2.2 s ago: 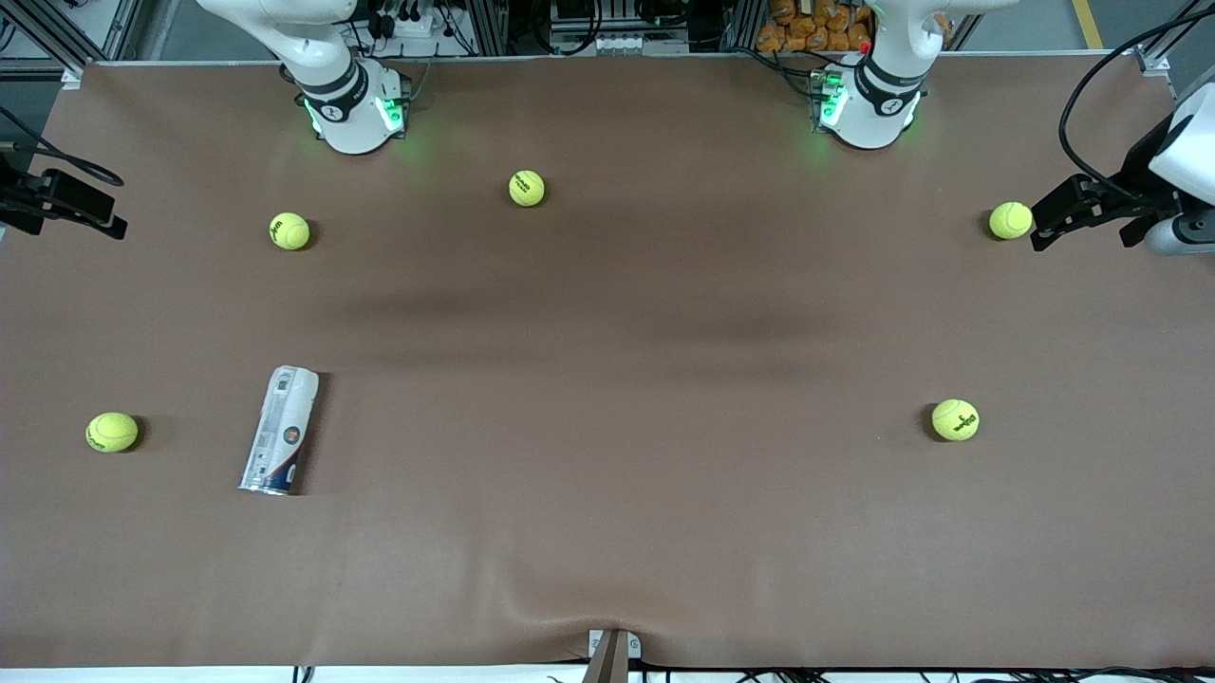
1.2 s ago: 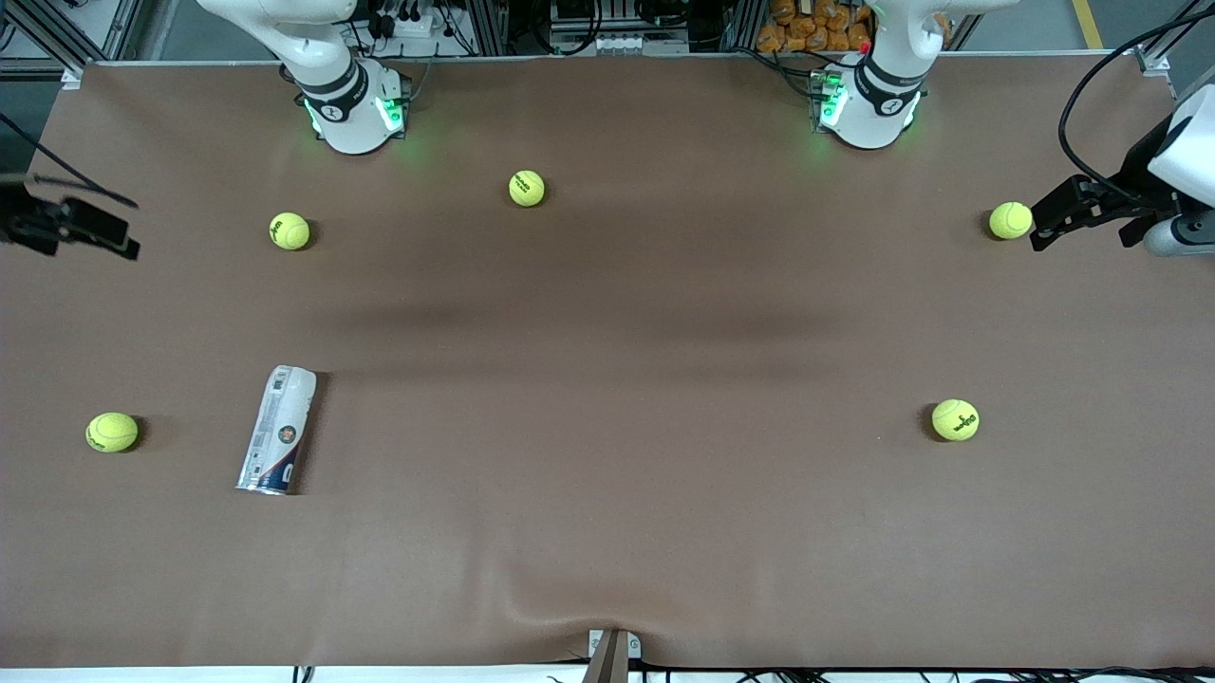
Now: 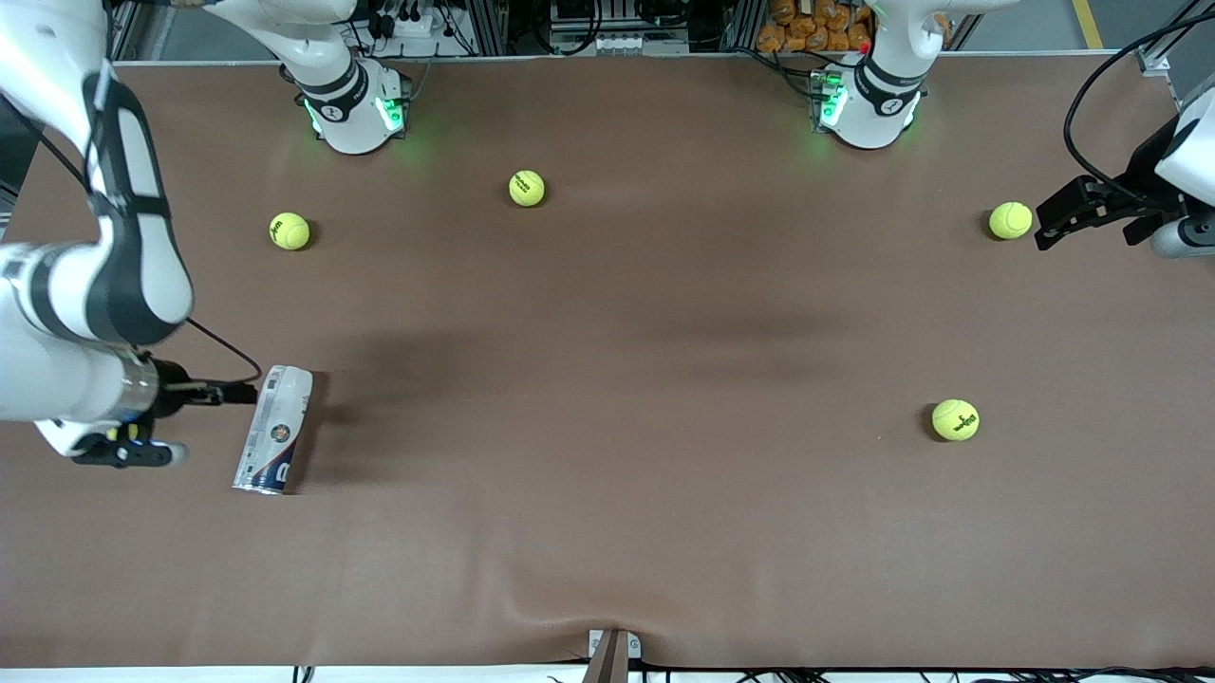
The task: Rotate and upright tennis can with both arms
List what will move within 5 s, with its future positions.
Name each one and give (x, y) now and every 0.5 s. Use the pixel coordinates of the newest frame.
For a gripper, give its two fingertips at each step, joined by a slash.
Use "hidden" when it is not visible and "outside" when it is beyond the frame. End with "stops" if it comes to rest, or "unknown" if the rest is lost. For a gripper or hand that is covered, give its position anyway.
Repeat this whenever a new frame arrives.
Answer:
white and blue tennis can: (273, 429) (273, 429) (273, 429) (273, 429) (273, 429) (273, 429) (275, 432) (292, 445) (384, 429) (519, 378) (582, 362)
robot's right gripper: (195, 395)/(251, 397) (221, 419)/(271, 420) (233, 423)/(282, 424) (243, 426)/(291, 426) (249, 425)/(297, 425) (257, 425)/(298, 425) (262, 426)/(295, 426) (276, 445)/(307, 436) (364, 442)/(389, 419) (510, 394)/(521, 362) (585, 380)/(585, 349)

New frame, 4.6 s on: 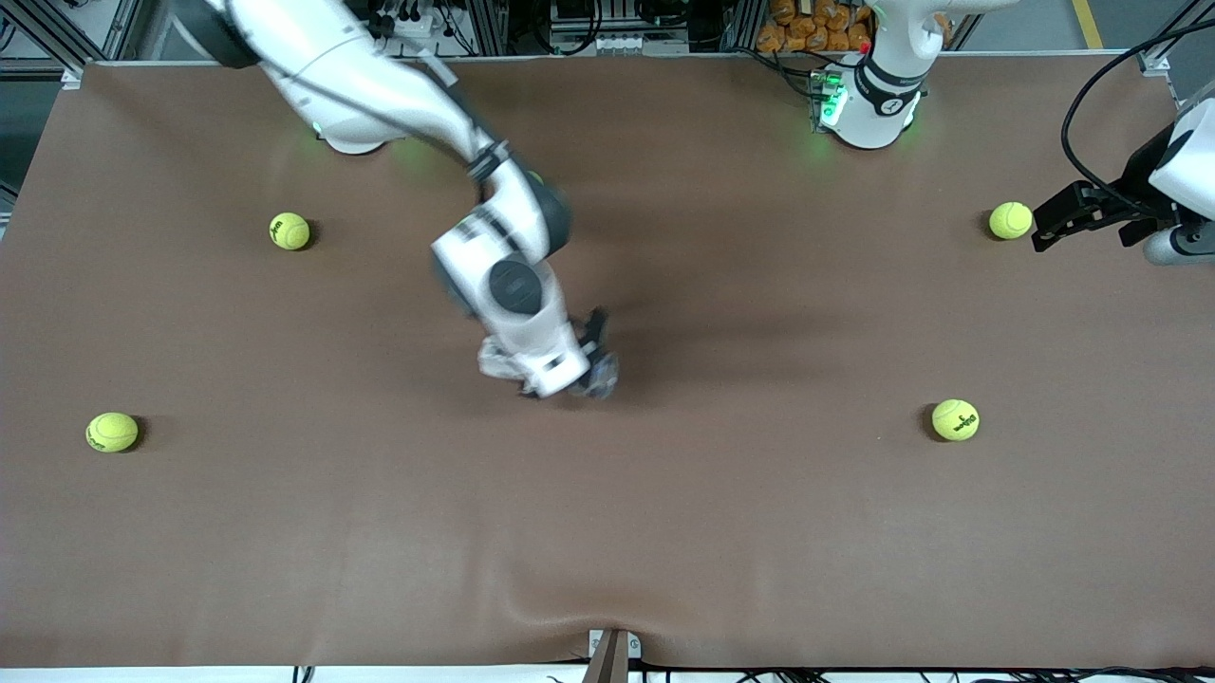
white and blue tennis can: (549, 366) (591, 361) (614, 359) stops
robot's left gripper: (1039, 246)/(1119, 240) (1037, 243)/(1119, 242) (1035, 245)/(1116, 245) (1030, 250)/(1110, 250) (1004, 255)/(1072, 259) (963, 276)/(1016, 280) (890, 298)/(930, 305) (827, 334)/(856, 349) (778, 353)/(796, 365) (720, 364)/(733, 374) (690, 358)/(702, 365)
robot's right gripper: (538, 384)/(546, 352) (593, 379)/(591, 349) (614, 378)/(610, 348) (617, 382)/(611, 338) (638, 342)/(635, 294) (550, 394)/(570, 343) (385, 406)/(434, 363) (209, 368)/(277, 341) (76, 299)/(149, 291) (46, 249)/(119, 248) (19, 226)/(93, 228)

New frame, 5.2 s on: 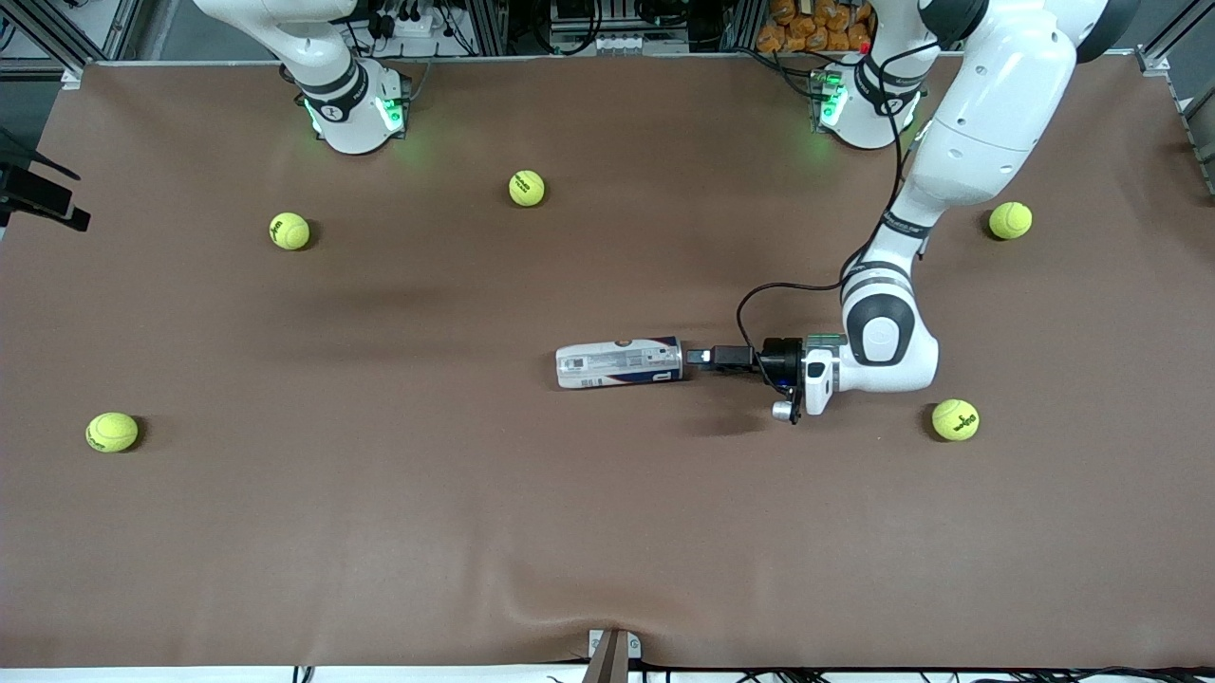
white and blue tennis can: (619, 362) (619, 362) (619, 362) (617, 364) (609, 363) (590, 359) (597, 355) (611, 355) (616, 342) (619, 324) (621, 305)
robot's left gripper: (687, 358)/(698, 364) (676, 358)/(686, 363) (661, 357)/(670, 361) (658, 359)/(660, 360) (649, 361)/(650, 361) (629, 356)/(630, 356) (628, 355)/(630, 355) (638, 359)/(640, 359) (635, 352)/(637, 352) (607, 322)/(610, 321) (609, 294)/(612, 294)
robot's right gripper: (11, 219)/(85, 223) (10, 219)/(89, 220) (32, 222)/(111, 221) (41, 223)/(119, 226) (42, 229)/(121, 231) (44, 231)/(122, 233) (52, 232)/(130, 232) (56, 231)/(135, 230) (53, 229)/(132, 229) (57, 223)/(133, 228) (63, 224)/(140, 228)

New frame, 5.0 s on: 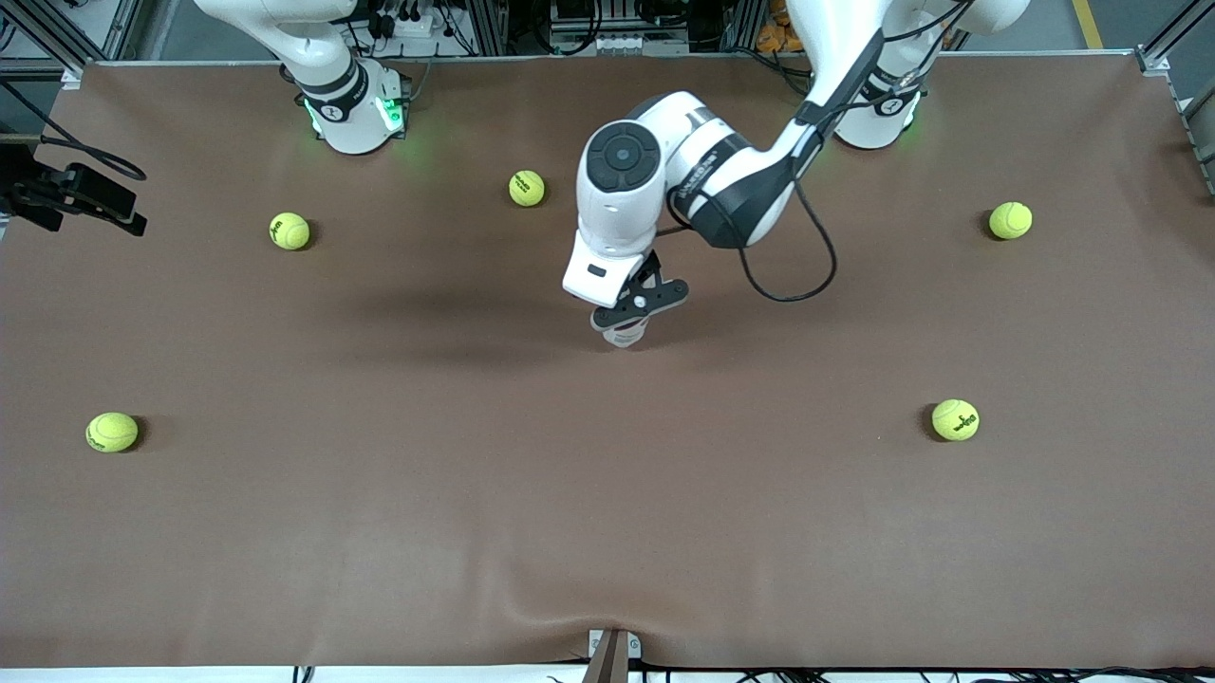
robot's left gripper: (610, 295)/(612, 294) (597, 297)/(599, 296) (593, 300)/(604, 295) (574, 305)/(613, 288) (575, 300)/(630, 277) (652, 341)/(712, 321) (751, 381)/(814, 360) (838, 379)/(903, 360) (914, 305)/(988, 290) (981, 205)/(1064, 189) (1035, 238)/(1115, 225)

